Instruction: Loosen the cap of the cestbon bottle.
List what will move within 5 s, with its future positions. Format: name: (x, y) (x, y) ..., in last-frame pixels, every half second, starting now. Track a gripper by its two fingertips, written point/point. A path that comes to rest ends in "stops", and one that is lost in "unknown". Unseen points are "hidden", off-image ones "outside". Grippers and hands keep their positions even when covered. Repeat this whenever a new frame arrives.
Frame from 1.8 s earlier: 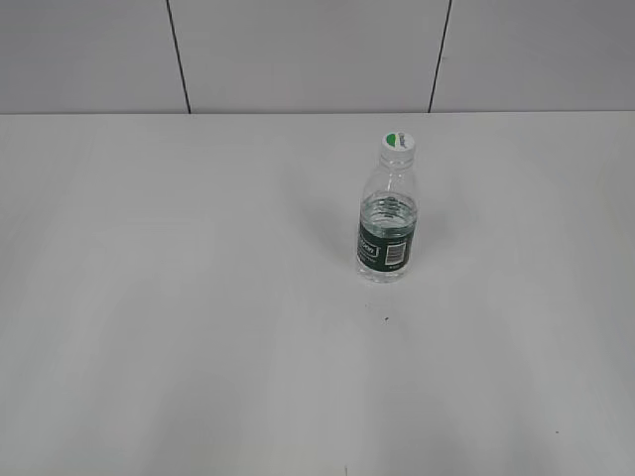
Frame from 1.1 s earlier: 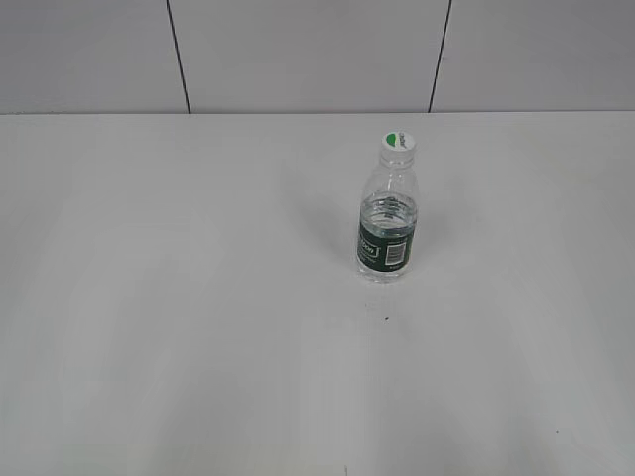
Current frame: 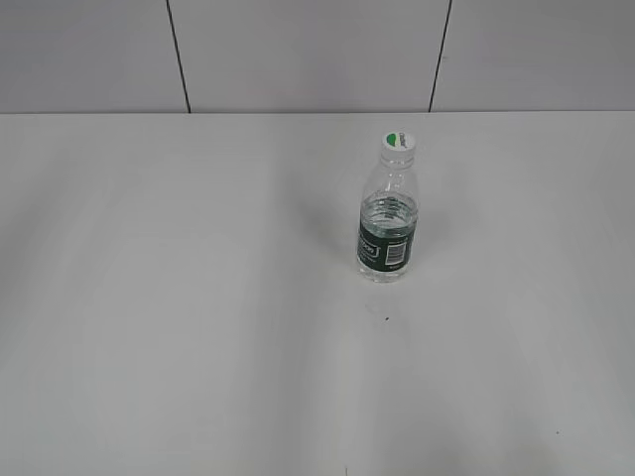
robot's left gripper: outside (70, 16)/(127, 36) (214, 140)/(249, 163) (241, 208)/(270, 231) (266, 209)/(292, 236) (322, 209)/(346, 241) (335, 212)/(363, 246) (362, 206)/(392, 238) (378, 215)/(408, 246) (386, 211)/(417, 241) (392, 204)/(423, 233)

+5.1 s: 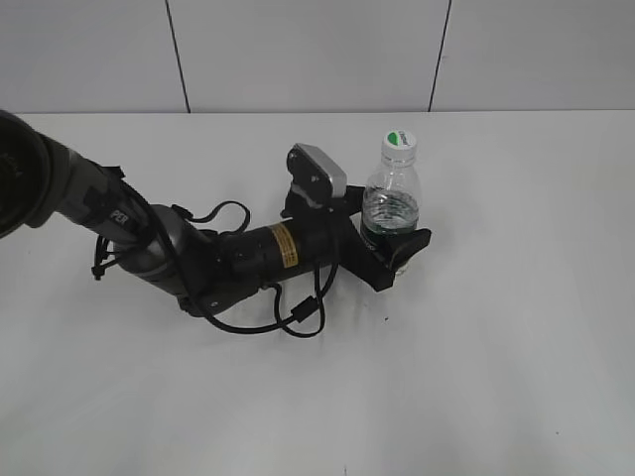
clear water bottle with green label: (391, 213) (387, 209) (385, 212) (324, 200) (318, 225) (321, 235) (323, 244) stops
white and green bottle cap: (399, 143) (394, 139) (394, 143) (325, 121) (322, 145) (326, 158) (329, 169) stops
robot's left gripper: (393, 203)/(424, 232) (402, 209)/(422, 230) (401, 210)/(420, 233) (343, 186)/(359, 209) (348, 222)/(360, 247) (346, 241)/(358, 265) stops

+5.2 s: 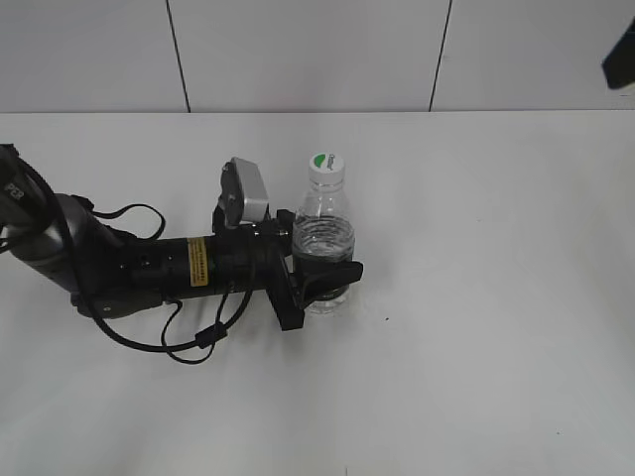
white and green bottle cap: (326, 167) (326, 167) (326, 167) (326, 167) (326, 167) (326, 167) (327, 167) (328, 167) (328, 167) (327, 165) (332, 144)
robot's right gripper: (612, 73)/outside (423, 58)/(485, 57) (327, 125)/(386, 116) (310, 147)/(367, 137) (306, 153)/(361, 144) (297, 170)/(350, 160) (309, 168)/(344, 160) (312, 168)/(338, 161) (316, 170)/(332, 154) (325, 173)/(321, 150) (335, 161)/(318, 137)

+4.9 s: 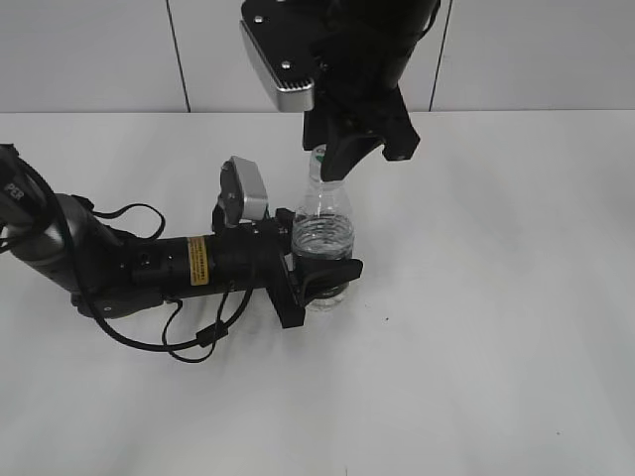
white and green bottle cap: (327, 162) (349, 91) (417, 72) (467, 127) (486, 221) (490, 255) (490, 263) stops
robot's left gripper: (346, 239)/(358, 264) (346, 239)/(358, 264) (343, 233)/(356, 257) (341, 229)/(355, 253) (340, 228)/(354, 251) (340, 228)/(354, 251) (340, 228)/(354, 251) (339, 227)/(356, 254) (342, 194)/(363, 224) (343, 79)/(369, 100) (226, 14)/(270, 12)
robot's right gripper: (332, 169)/(316, 146) (342, 101)/(338, 73) (381, 69)/(404, 54) (465, 128)/(489, 117) (467, 229)/(489, 219) (476, 259)/(496, 250) (467, 268)/(503, 252) (468, 271)/(506, 254) (470, 271)/(507, 254) (470, 271)/(507, 254) (485, 222)/(526, 204)

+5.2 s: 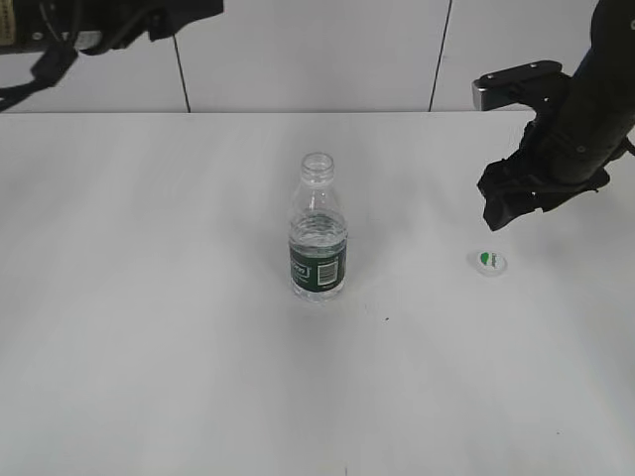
robot's left gripper: (162, 11)/(204, 1) (28, 29)/(77, 25) (54, 34)/(101, 31) (60, 35)/(105, 30) (61, 35)/(106, 30) (61, 35)/(106, 30) (61, 35)/(106, 30) outside (34, 57)/(85, 54) (15, 136)/(65, 136) outside/(43, 156)
robot's right gripper: (495, 225)/(538, 207) (506, 219)/(551, 201) (514, 222)/(564, 205) (584, 217)/outside (592, 217)/outside (591, 216)/outside (591, 216)/outside (591, 216)/outside (591, 216)/outside (591, 216)/outside (589, 211)/outside

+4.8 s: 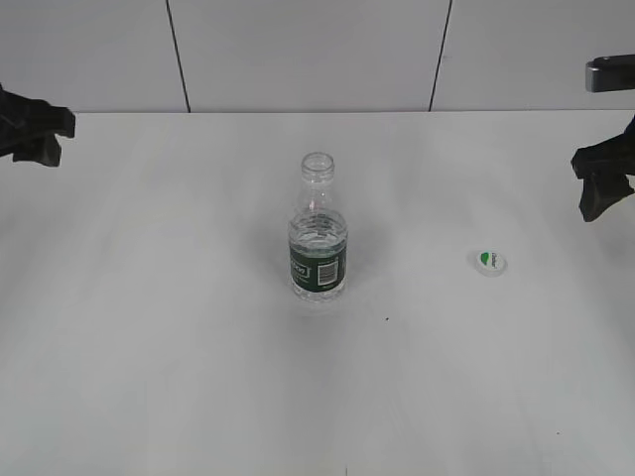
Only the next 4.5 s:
robot's left gripper: outside/(48, 150) outside/(31, 160) outside outside stops
robot's right gripper: (591, 216)/outside (579, 204)/outside (597, 174)/outside (628, 131)/outside outside outside outside outside stops

